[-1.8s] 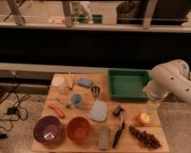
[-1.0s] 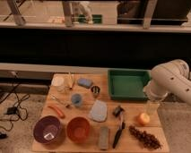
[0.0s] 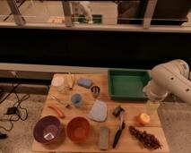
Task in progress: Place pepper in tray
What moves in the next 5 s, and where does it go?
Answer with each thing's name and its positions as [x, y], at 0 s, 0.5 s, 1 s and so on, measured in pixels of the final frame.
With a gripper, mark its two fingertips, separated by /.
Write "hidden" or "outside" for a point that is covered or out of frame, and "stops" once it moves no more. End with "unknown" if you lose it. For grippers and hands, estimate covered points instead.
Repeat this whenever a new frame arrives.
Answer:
robot's right gripper: [150, 113]/[144, 91] [150, 113]/[144, 91] [147, 114]/[142, 92] [140, 117]/[133, 94] [128, 123]/[118, 99] [127, 124]/[117, 99] [121, 125]/[111, 101] [97, 122]/[87, 100] [85, 120]/[76, 98] [85, 120]/[75, 98] [71, 116]/[61, 96]

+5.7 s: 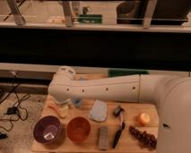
robot's right gripper: [63, 115]/[55, 94] [59, 116]/[51, 96] [59, 116]/[51, 95] [52, 114]/[43, 94] [46, 113]/[35, 93] [46, 113]/[34, 95] [46, 110]/[35, 92] [48, 110]/[39, 92] [50, 107]/[46, 89] stops

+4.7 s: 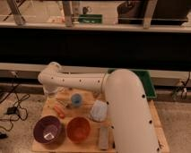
robot's right gripper: [50, 107]/[48, 89] [51, 108]/[48, 90] [52, 109]/[48, 92] [53, 110]/[49, 93] [53, 112]/[49, 95] [53, 114]/[48, 97] [53, 115]/[48, 98] [54, 116]/[48, 99] [55, 117]/[49, 101] [56, 118]/[49, 102] [56, 118]/[49, 103]

